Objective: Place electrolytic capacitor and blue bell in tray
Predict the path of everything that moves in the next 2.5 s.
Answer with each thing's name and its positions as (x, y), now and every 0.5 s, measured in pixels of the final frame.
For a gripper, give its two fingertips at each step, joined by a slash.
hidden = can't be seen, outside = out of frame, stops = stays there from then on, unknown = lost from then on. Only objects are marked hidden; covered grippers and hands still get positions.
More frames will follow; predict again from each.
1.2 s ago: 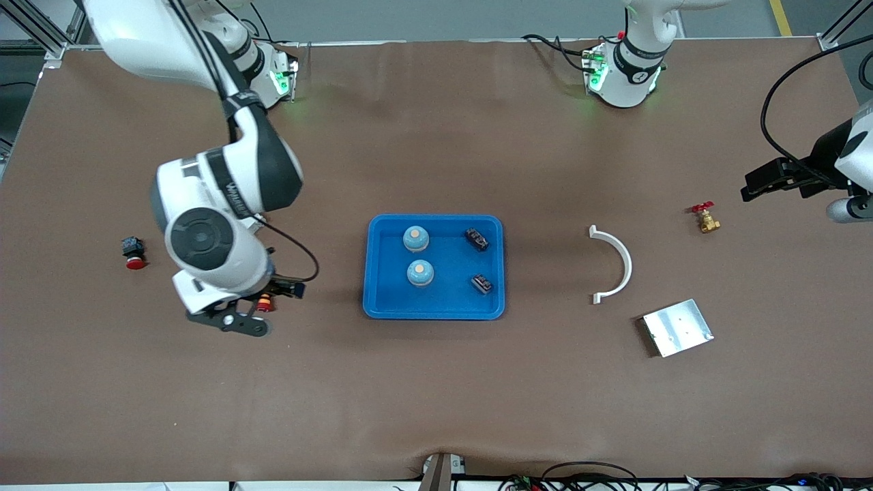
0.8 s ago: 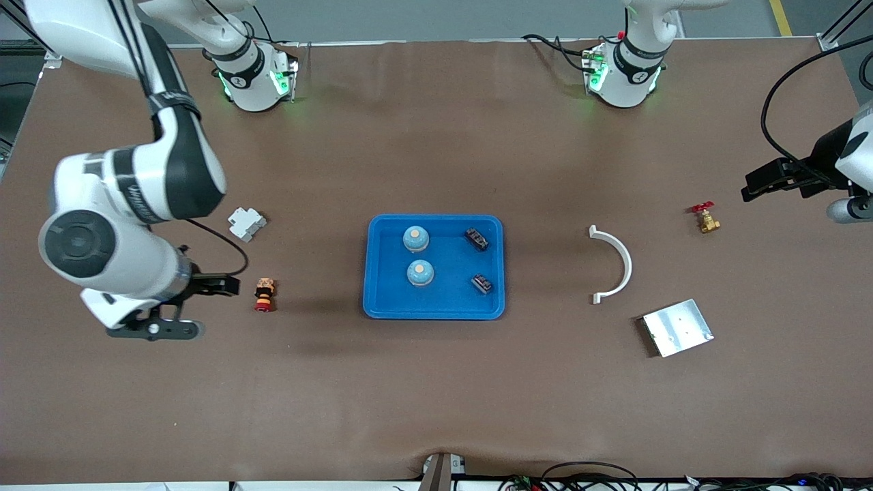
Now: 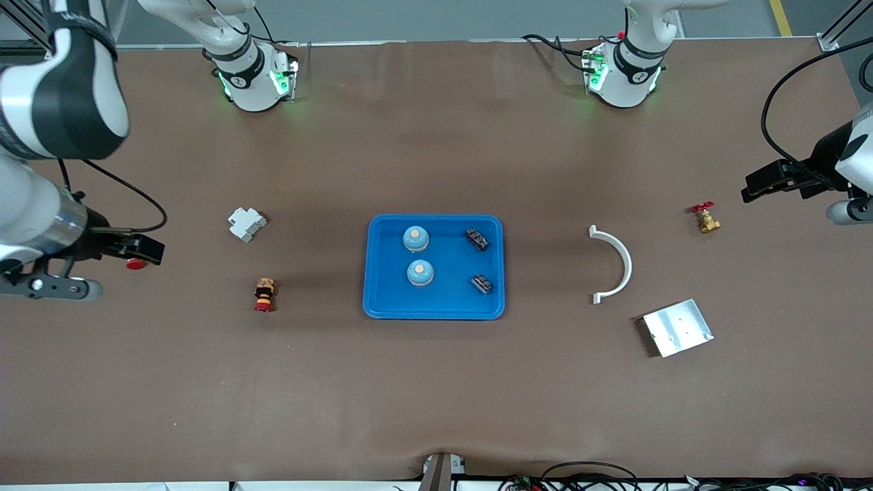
robot's right gripper: (103, 254)/(157, 259) (57, 233)/(111, 238) (47, 219)/(103, 225) (51, 201)/(104, 207) (53, 186)/(106, 190) (49, 183)/(103, 187)

